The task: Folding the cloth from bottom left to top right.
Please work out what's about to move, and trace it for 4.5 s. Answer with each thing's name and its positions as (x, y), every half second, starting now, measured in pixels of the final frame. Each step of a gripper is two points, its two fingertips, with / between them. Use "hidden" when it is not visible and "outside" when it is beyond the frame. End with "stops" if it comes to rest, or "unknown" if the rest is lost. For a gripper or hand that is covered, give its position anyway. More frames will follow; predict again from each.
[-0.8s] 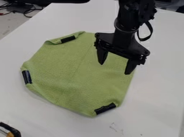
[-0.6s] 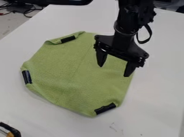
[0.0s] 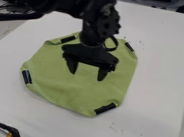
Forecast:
green cloth with black taped corners: (82, 72) (82, 72) (82, 72) (82, 72) (82, 72) (82, 72) (80, 74) (88, 70) (91, 70) (94, 71)
black robot gripper: (73, 74)/(99, 81) (41, 77)/(66, 81) (25, 79)/(49, 81) (12, 78)/(35, 80) (15, 76)/(37, 78) (20, 79)/(32, 80) (25, 79)/(28, 79) (43, 55)/(46, 56) (65, 58)/(68, 58) (87, 61)/(90, 61)

